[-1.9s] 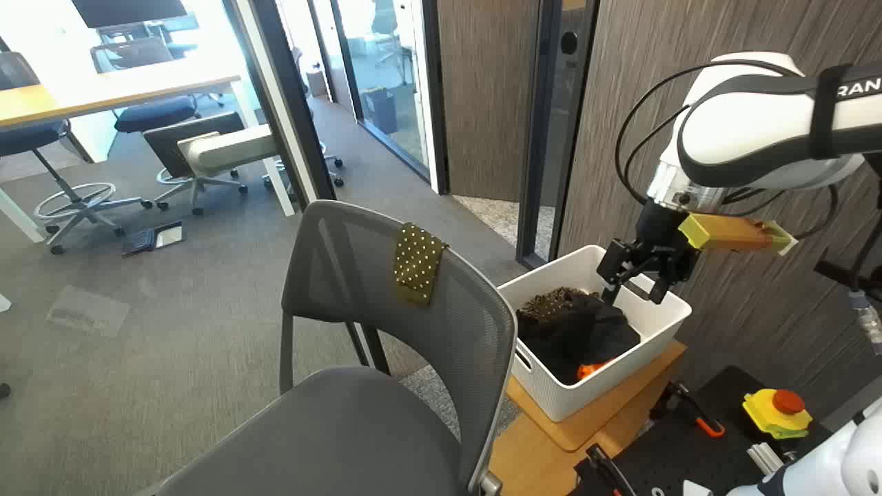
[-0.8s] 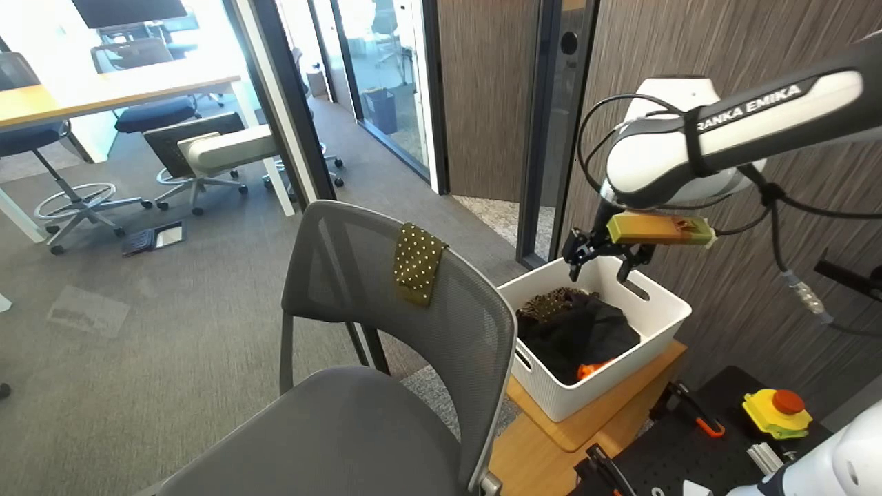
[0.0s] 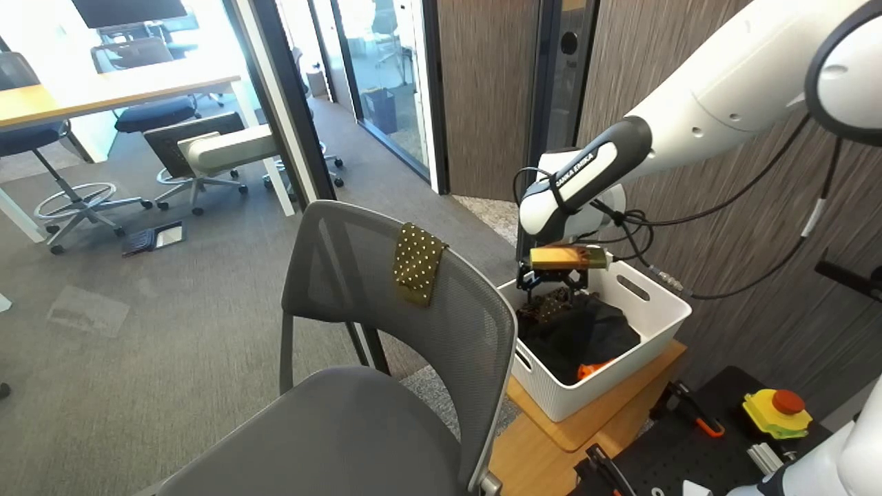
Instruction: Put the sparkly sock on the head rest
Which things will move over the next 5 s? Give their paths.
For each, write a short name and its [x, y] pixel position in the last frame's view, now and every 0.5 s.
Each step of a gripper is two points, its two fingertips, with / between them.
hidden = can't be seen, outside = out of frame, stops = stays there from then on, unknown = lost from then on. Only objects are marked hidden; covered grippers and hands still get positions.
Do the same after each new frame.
olive sparkly dotted sock: [547, 304] [547, 304] [547, 306] [547, 307] [547, 309] [547, 303] [526, 268] [503, 231] [473, 197] [445, 189] [444, 209]
gripper: [569, 303]/[531, 303] [561, 305]/[525, 305] [567, 307]/[532, 307] [562, 314]/[536, 314] [552, 316]/[546, 316] [552, 299]/[548, 299] [550, 259]/[546, 259] [525, 207]/[521, 207] [471, 158]/[466, 160] [437, 149]/[432, 151] [431, 181]/[427, 184]

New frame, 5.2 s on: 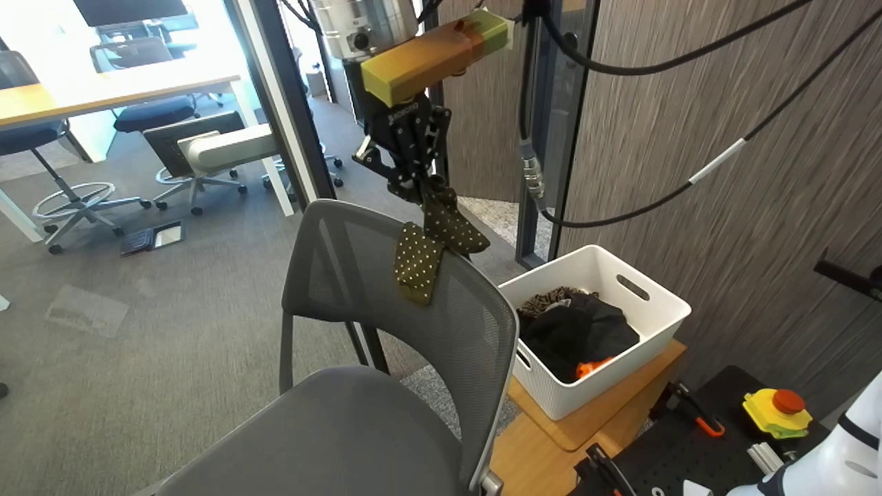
olive sparkly dotted sock: [446, 220] [419, 220] [412, 213] [410, 231] [409, 232] [408, 238] [405, 250] [400, 284] [404, 288] stops
gripper: [426, 195]/[422, 198] [404, 192]/[398, 195] [407, 172]/[401, 174] [407, 197]/[401, 199] [409, 198]/[403, 199] [425, 188]/[385, 198] [440, 171]/[381, 185] [468, 138]/[410, 148] [505, 109]/[447, 118] [567, 105]/[512, 122] [583, 149]/[540, 172]

